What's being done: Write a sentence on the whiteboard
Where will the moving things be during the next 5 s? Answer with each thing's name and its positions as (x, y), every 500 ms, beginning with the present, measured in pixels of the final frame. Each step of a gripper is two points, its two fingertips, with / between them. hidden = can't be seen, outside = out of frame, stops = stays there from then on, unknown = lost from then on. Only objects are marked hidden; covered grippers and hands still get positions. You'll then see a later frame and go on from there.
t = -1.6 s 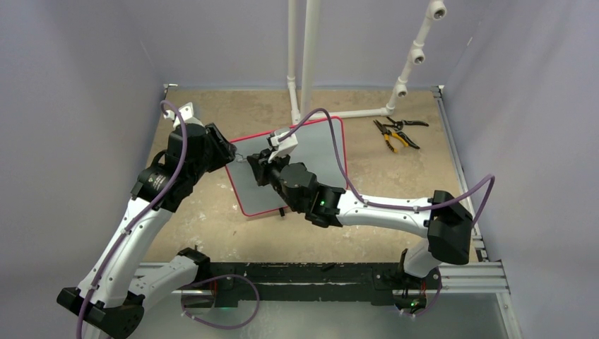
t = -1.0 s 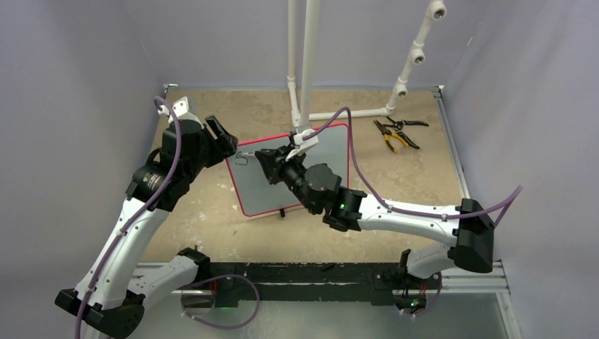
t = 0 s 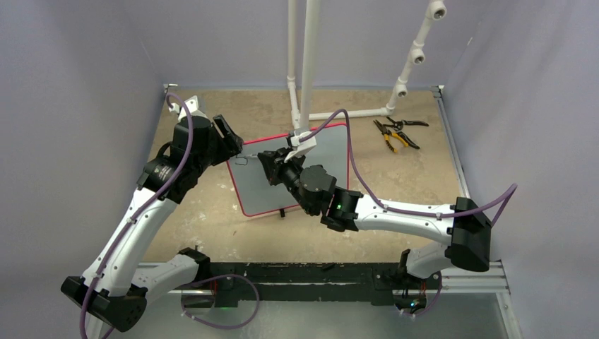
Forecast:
robot's right gripper: (261, 152)/(262, 151) (261, 153)/(262, 152) (263, 152)/(265, 152) (267, 150)/(268, 150) (269, 146)/(270, 145) (265, 149)/(267, 148) (265, 153)/(267, 152) (265, 156)/(267, 156) (266, 157)/(268, 157) (270, 157)/(271, 156) (273, 153)/(275, 153)

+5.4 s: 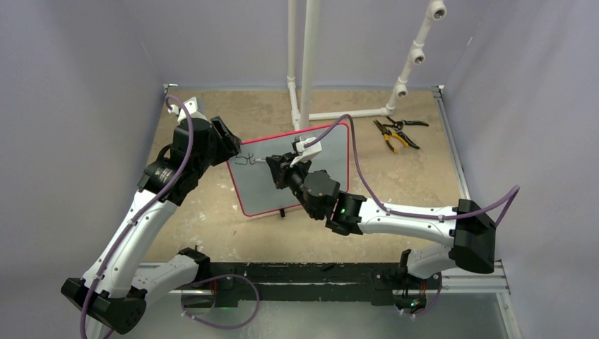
white marker pen: (267, 160) (268, 158) (270, 158) (271, 160) (271, 159) (273, 158) (276, 157) stops
robot's right gripper: (269, 155)/(271, 155) (271, 153)/(272, 153) (273, 153)/(275, 153) (274, 156)/(275, 155) (274, 155)/(275, 155) (275, 153)/(277, 152) (282, 152)/(284, 152) stops

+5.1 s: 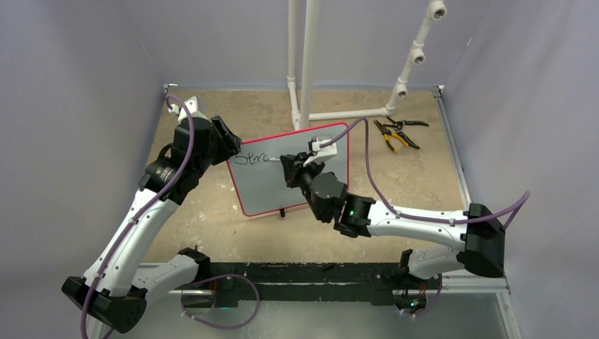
white marker pen: (281, 159) (282, 156) (281, 153) (285, 152) (285, 158) (285, 159) (285, 157) (287, 155) (291, 155) (295, 157) (297, 157)
robot's right gripper: (284, 154)/(286, 154) (285, 152)/(286, 151) (285, 149)/(287, 148) (288, 148)/(290, 148) (288, 154)/(290, 154) (287, 155)/(289, 154) (288, 152)/(289, 152) (292, 149)/(294, 148) (295, 152)/(296, 152) (295, 155)/(296, 155) (301, 153)/(303, 153)

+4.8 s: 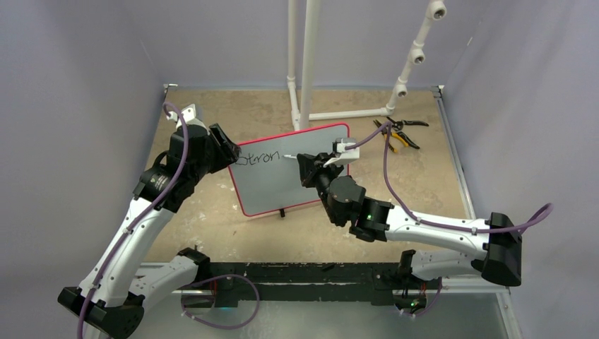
robot's left gripper: (224, 154)/(238, 148) (224, 154)/(238, 148) (224, 154)/(238, 148) (224, 154)/(238, 148) (224, 154)/(238, 148) (225, 154)/(239, 148) (225, 154)/(240, 148) (226, 154)/(240, 148) (226, 154)/(240, 148) (225, 154)/(240, 148) (232, 138)/(248, 136)
robot's right gripper: (301, 153)/(302, 153) (301, 152)/(303, 152) (302, 150)/(304, 150) (299, 148)/(301, 148) (298, 153)/(300, 153) (300, 152)/(301, 152) (300, 151)/(301, 151) (300, 155)/(302, 155) (296, 159)/(297, 158) (300, 147)/(302, 147) (313, 156)/(314, 156)

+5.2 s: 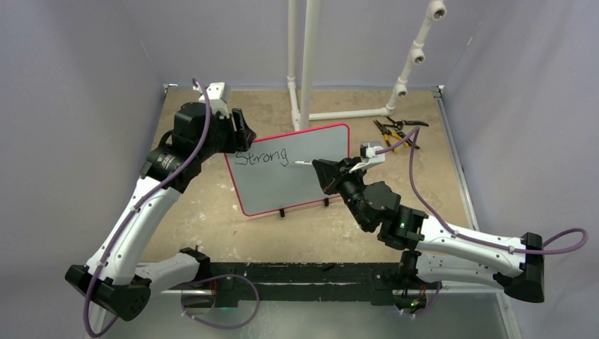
white marker pen: (311, 163) (320, 159) (316, 155) (310, 154) (313, 151) (315, 147) (315, 145) (315, 147) (314, 152) (317, 151) (317, 146)
robot's left gripper: (237, 133)/(254, 134) (266, 126)/(279, 133) (273, 126)/(285, 133) (276, 132)/(285, 137) stops
robot's right gripper: (316, 159)/(317, 159) (324, 157)/(326, 156) (321, 152)/(322, 151) (314, 151)/(316, 151) (316, 148)/(318, 148) (320, 147)/(322, 147) (319, 140)/(321, 140) (318, 140)/(319, 140) (318, 148)/(320, 148) (321, 148)/(322, 148) (325, 142)/(327, 142)

